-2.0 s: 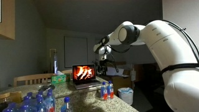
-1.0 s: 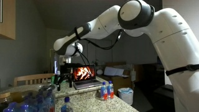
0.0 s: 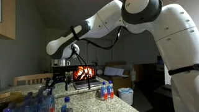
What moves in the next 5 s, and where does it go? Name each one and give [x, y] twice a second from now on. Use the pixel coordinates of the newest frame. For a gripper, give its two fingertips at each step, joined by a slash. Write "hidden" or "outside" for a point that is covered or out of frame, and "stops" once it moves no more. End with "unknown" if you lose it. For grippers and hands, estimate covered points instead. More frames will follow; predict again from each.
water bottle with blue cap: [67, 109] [67, 109] [67, 109] [67, 109] [68, 109] [70, 105] [76, 100] [78, 97] [86, 89] [92, 89] [95, 91]
gripper: [66, 90]/[51, 94] [70, 94]/[56, 98] [73, 97]/[59, 101] [71, 100]/[64, 103] [70, 101]/[65, 102] [73, 97]/[68, 97] [80, 88]/[75, 89] [80, 88]/[76, 88] [89, 82]/[85, 81] [96, 81]/[92, 80] [97, 84]/[94, 83]

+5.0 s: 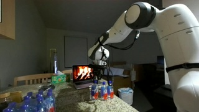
water bottle with blue cap: [95, 91] [96, 91] [98, 91] [98, 92] stops
gripper: [97, 84]/[94, 83] [98, 85]/[95, 84] [100, 84]/[97, 84] [100, 85]/[97, 85] [100, 86]/[96, 85] [100, 87]/[97, 87] [100, 85]/[97, 85] [100, 86]/[97, 86] [100, 86]/[96, 86] [102, 84]/[94, 84] [100, 77]/[92, 77]

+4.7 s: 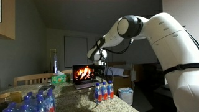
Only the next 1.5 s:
gripper: [102, 83]/[93, 82] [98, 76]/[89, 75] [86, 80]/[75, 79] [82, 86]/[70, 85]

